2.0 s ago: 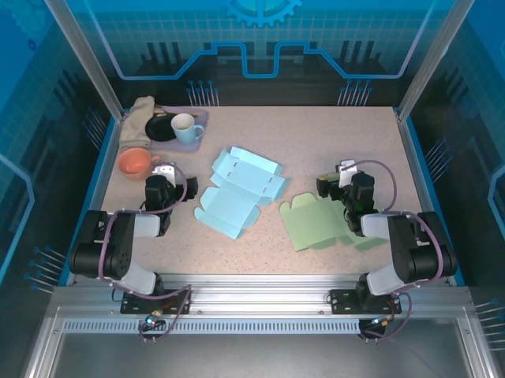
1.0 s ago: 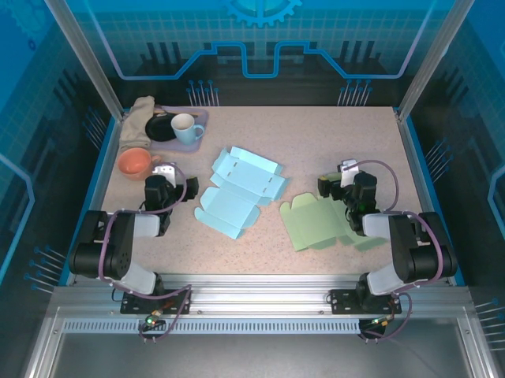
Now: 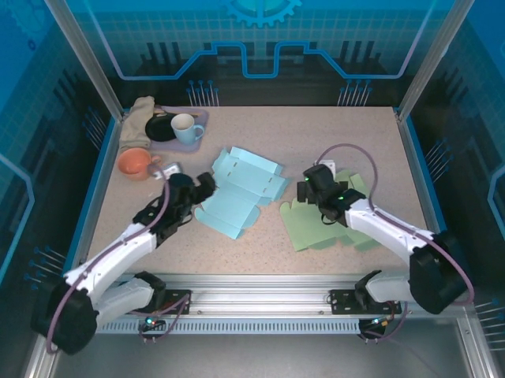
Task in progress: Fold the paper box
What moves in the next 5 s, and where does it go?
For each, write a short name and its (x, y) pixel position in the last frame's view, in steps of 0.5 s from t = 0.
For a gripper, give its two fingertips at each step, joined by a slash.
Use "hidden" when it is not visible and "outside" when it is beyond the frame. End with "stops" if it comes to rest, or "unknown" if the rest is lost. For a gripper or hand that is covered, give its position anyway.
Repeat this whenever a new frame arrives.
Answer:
light blue paper box: (240, 191) (240, 191) (240, 191) (239, 192) (241, 193) (254, 198) (258, 201) (259, 203) (261, 205) stops
robot's left gripper: (183, 190)/(206, 178) (255, 183)/(278, 189) (271, 170)/(289, 177) (238, 167)/(258, 169) (230, 168)/(251, 170) (211, 171)/(231, 170) (207, 180)/(226, 179) (229, 174)/(230, 174) (232, 171)/(232, 171) stops
robot's right gripper: (306, 187)/(335, 186) (331, 184)/(361, 193) (324, 185)/(349, 193) (285, 173)/(298, 176) (281, 180)/(281, 180) (289, 166)/(289, 166) (292, 169)/(292, 169) (276, 155)/(287, 151) (263, 141)/(268, 129) (275, 175)/(276, 164) (279, 178)/(280, 169)

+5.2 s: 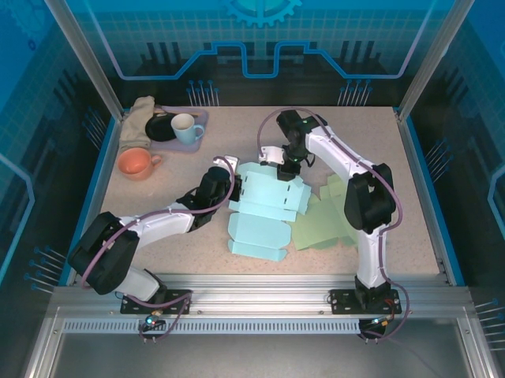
light blue paper box: (264, 208) (264, 208) (267, 204) (268, 201) (269, 200) (270, 200) (271, 199) stops
robot's left gripper: (235, 175)/(236, 175) (236, 175)/(236, 175) (235, 173)/(235, 174) (221, 152)/(228, 150) (241, 155)/(246, 152) (250, 159)/(254, 157) (249, 166)/(254, 164) (245, 159)/(250, 157) (256, 161)/(260, 158) (251, 161)/(256, 159) (242, 168)/(249, 167)
robot's right gripper: (280, 178)/(280, 172) (280, 179)/(281, 174) (282, 174)/(282, 174) (285, 169)/(285, 169) (286, 169)/(286, 169) (288, 168)/(288, 168) stops

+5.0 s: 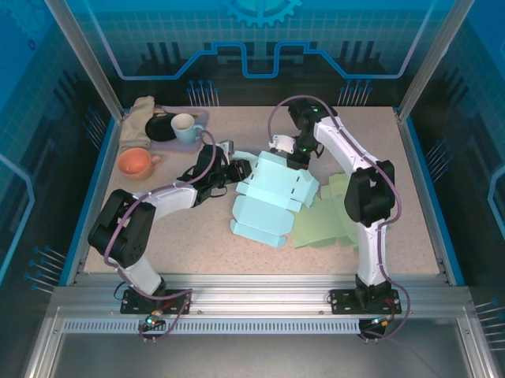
light blue paper box: (271, 195) (271, 195) (272, 195) (273, 194) (269, 188) (252, 186) (253, 197) (254, 191) (251, 180) stops
green paper box blank: (335, 213) (335, 213) (335, 213) (336, 213) (335, 213) (332, 212) (336, 209) (343, 204) stops
robot's left gripper: (241, 168)/(249, 166) (240, 178)/(248, 177) (250, 186)/(257, 186) (254, 186)/(260, 184) (227, 183)/(233, 181) (195, 187)/(202, 184) (191, 196)/(198, 193) (195, 192)/(202, 189) (195, 189)/(201, 186) (203, 185)/(209, 183) (207, 179)/(214, 177)
robot's right gripper: (291, 167)/(291, 167) (291, 167)/(291, 167) (293, 166)/(293, 166) (294, 166)/(294, 166) (291, 155)/(291, 155) (263, 152)/(263, 152) (258, 166)/(258, 165) (252, 156)/(252, 156) (249, 149)/(249, 149) (253, 149)/(253, 149) (254, 150)/(254, 150)

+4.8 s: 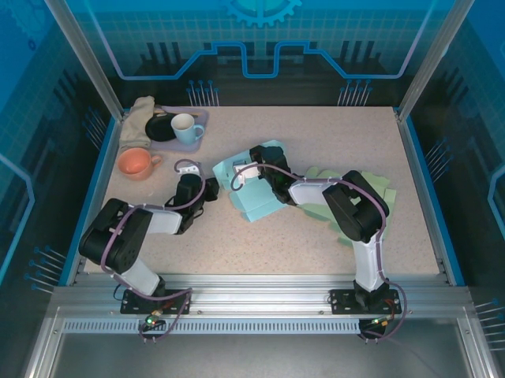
robot's left gripper: (207, 182)/(213, 180) (211, 179)/(218, 178) (215, 180)/(222, 180) (219, 179)/(225, 178) (221, 179)/(228, 179) (221, 180)/(229, 179) (224, 180)/(232, 180) (224, 176)/(233, 176) (222, 176)/(232, 176) (227, 169)/(237, 169) (228, 170)/(239, 170)

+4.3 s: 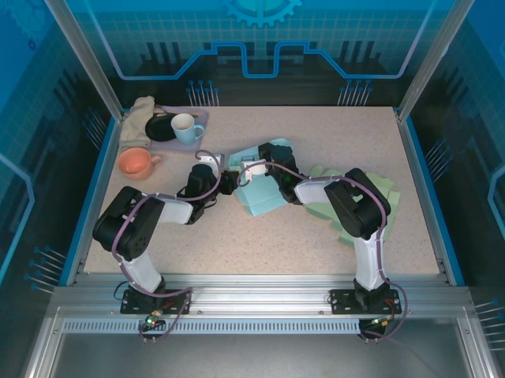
light blue paper box: (260, 175) (258, 181) (256, 186) (254, 192) stops
robot's left gripper: (227, 172)/(237, 173) (228, 170)/(238, 170) (227, 168)/(236, 169) (223, 171)/(226, 171) (225, 176)/(227, 176) (232, 177)/(234, 178) (231, 175)/(233, 175) (228, 179)/(235, 180) (229, 178)/(231, 178) stops
robot's right gripper: (261, 146)/(261, 146) (261, 149)/(261, 149) (260, 153)/(260, 153) (256, 160)/(256, 158) (258, 158)/(259, 146) (255, 170)/(260, 161) (254, 167)/(261, 159) (254, 166)/(260, 159) (253, 166)/(259, 159) (260, 165)/(270, 159) (271, 167)/(283, 167)

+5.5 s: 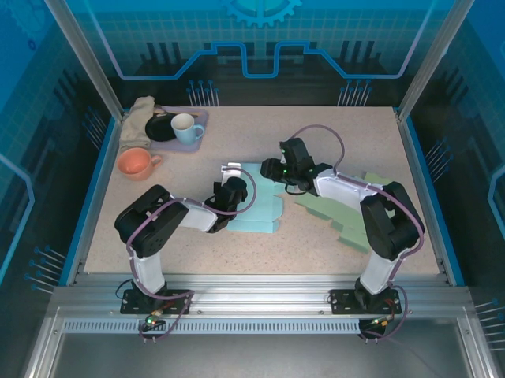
robot's right gripper: (264, 169)/(274, 172) (263, 172)/(271, 175) (272, 183)/(283, 184) (276, 188)/(288, 188) (273, 186)/(283, 186) (260, 189)/(269, 189) (267, 183)/(278, 180) (315, 172)/(329, 172) (297, 180)/(310, 178) (286, 182)/(297, 179) (274, 185)/(285, 180)

